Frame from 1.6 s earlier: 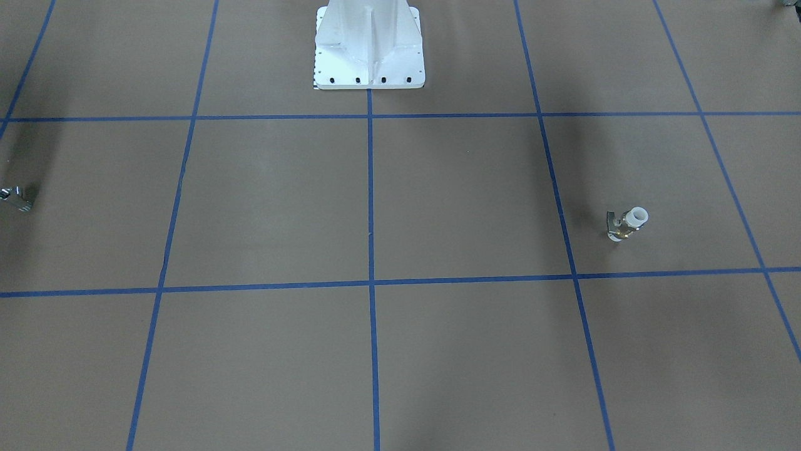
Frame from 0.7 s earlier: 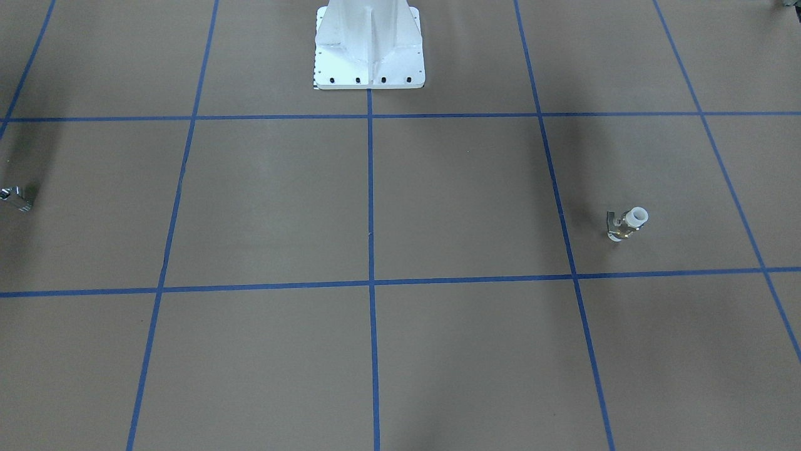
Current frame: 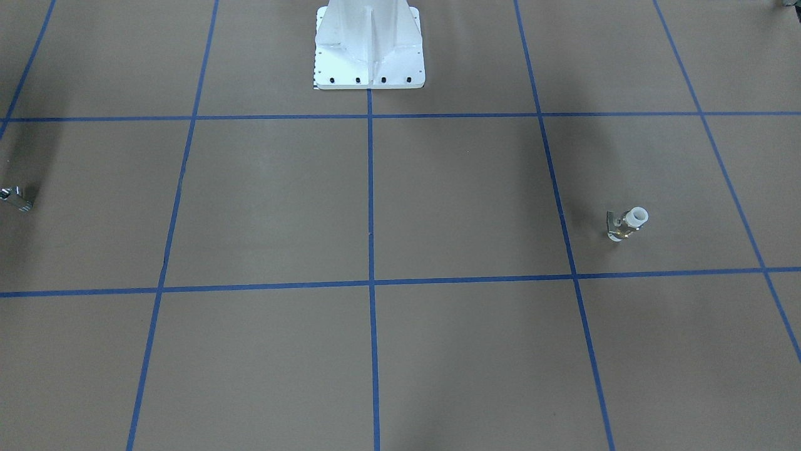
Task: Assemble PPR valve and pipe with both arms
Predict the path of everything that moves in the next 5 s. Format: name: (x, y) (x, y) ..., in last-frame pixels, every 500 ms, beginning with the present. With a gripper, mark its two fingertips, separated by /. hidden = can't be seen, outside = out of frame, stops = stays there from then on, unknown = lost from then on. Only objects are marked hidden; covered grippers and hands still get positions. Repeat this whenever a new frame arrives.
robot's left gripper: outside outside/(790, 140) (749, 154)/(696, 148) (700, 177)/(651, 173) (668, 186)/(621, 184) (665, 195)/(619, 194) (665, 208)/(619, 206) (665, 212)/(619, 211) (665, 221)/(620, 218) (660, 221)/(618, 218) (653, 220)/(615, 217)

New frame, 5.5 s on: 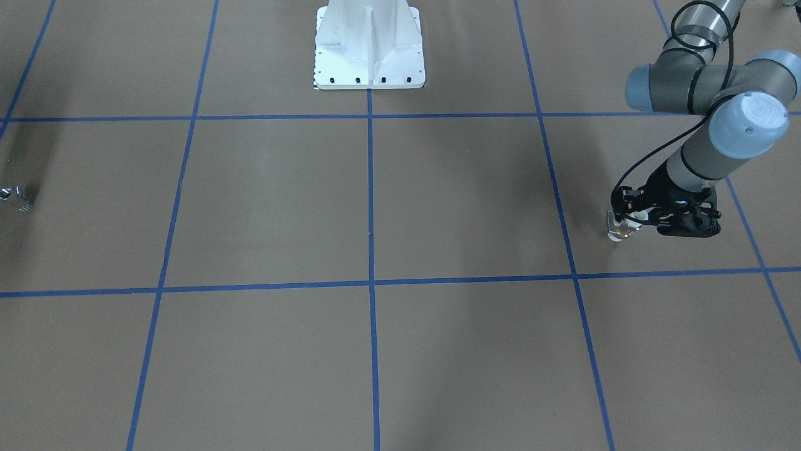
white and brass PPR valve: (627, 224) (627, 224) (623, 224) (587, 220) (551, 216) (471, 211) (376, 208) (371, 212) (366, 217) stops
robot's left gripper: (649, 219)/(619, 217) (648, 219)/(618, 217) (643, 218)/(619, 216) (636, 215)/(614, 213) (556, 206)/(533, 207) (432, 186)/(410, 188) (387, 204)/(365, 206) (383, 210)/(361, 212) (381, 211)/(359, 212) (381, 212)/(359, 213) (389, 210)/(352, 211)

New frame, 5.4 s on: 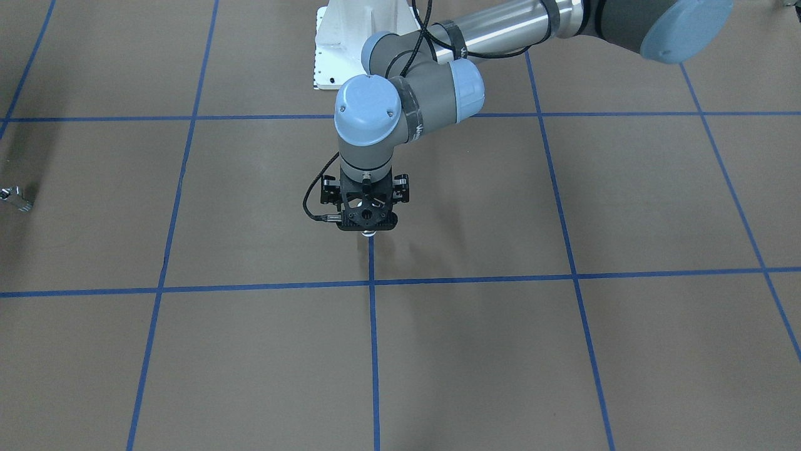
robot's left gripper: (390, 207)/(344, 207) (438, 194)/(389, 194) (539, 190)/(488, 187) (580, 188)/(528, 185) stops
robot's right gripper: outside outside outside outside (7, 192)/outside (23, 190)/outside (42, 188)/outside (48, 188)/(4, 191) (50, 189)/(14, 192) (44, 190)/(17, 192) (39, 191)/(19, 193)

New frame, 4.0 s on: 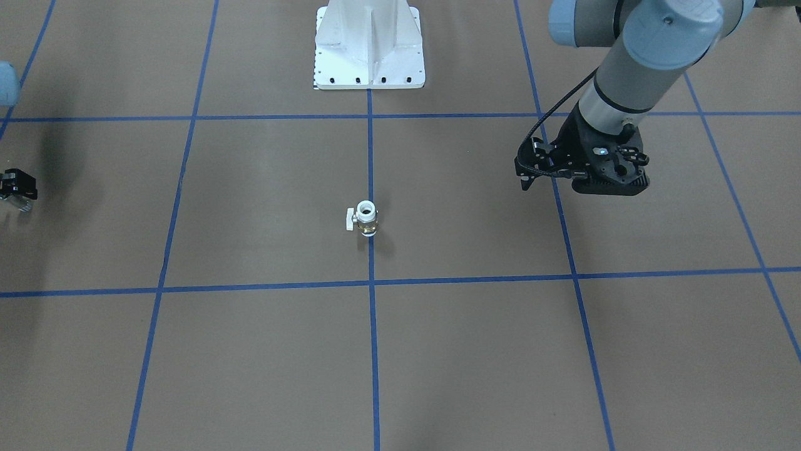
small metal pipe fitting: (15, 198) (15, 198) (15, 198) (14, 197) (11, 196) (9, 194) (37, 195) (86, 198) (195, 199) (292, 198) (331, 196)
robot's left gripper: (578, 188)/(526, 185) (578, 188)/(526, 185) (578, 190)/(527, 187) (578, 191)/(527, 189) (578, 191)/(527, 189) (578, 191)/(527, 189) (578, 191)/(527, 188) (587, 191)/(536, 186) (622, 197)/(570, 189) (636, 199)/(585, 190) (639, 199)/(588, 191)
robot's right gripper: (50, 189)/(14, 192) (44, 191)/(18, 193) (39, 192)/(19, 193) (38, 191)/(21, 193) (40, 191)/(27, 192) (36, 188)/(23, 189) (29, 191)/(16, 190) (85, 196)/(69, 192) (222, 201)/(208, 194) (311, 198)/(298, 189) (353, 199)/(341, 193)

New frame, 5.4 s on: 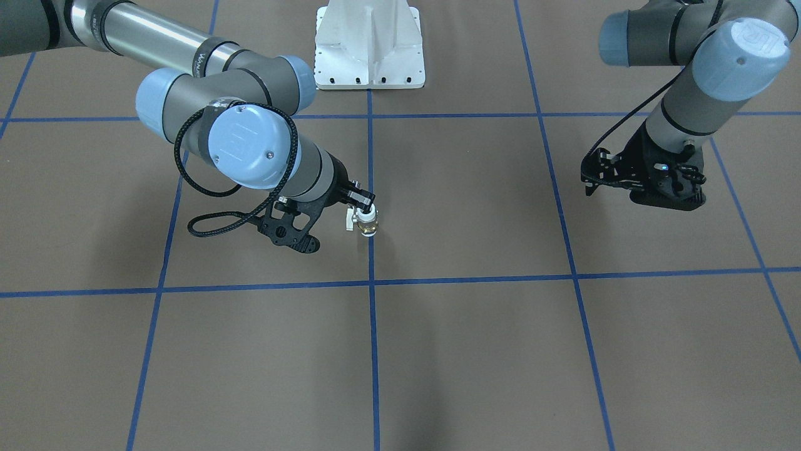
robot's right gripper: (363, 196)/(351, 190) (369, 194)/(356, 188) (379, 200)/(366, 194) stops

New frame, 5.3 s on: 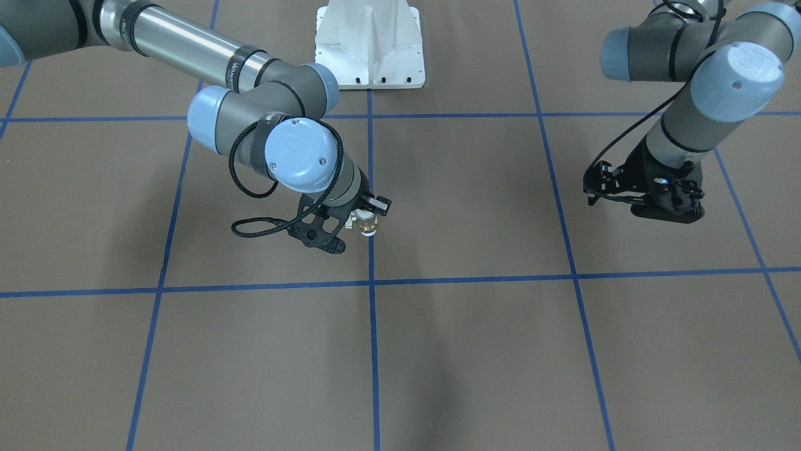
robot's left gripper: (642, 208)/(593, 201) (643, 209)/(593, 202) (642, 210)/(593, 203) (655, 213)/(604, 204) (732, 226)/(676, 213) (784, 216)/(727, 203) outside outside outside stops
robot's right gripper: (375, 204)/(362, 199) (382, 209)/(350, 195) (389, 210)/(347, 192) (383, 203)/(335, 186) (224, 223)/(173, 212) (23, 226)/outside outside outside outside outside outside

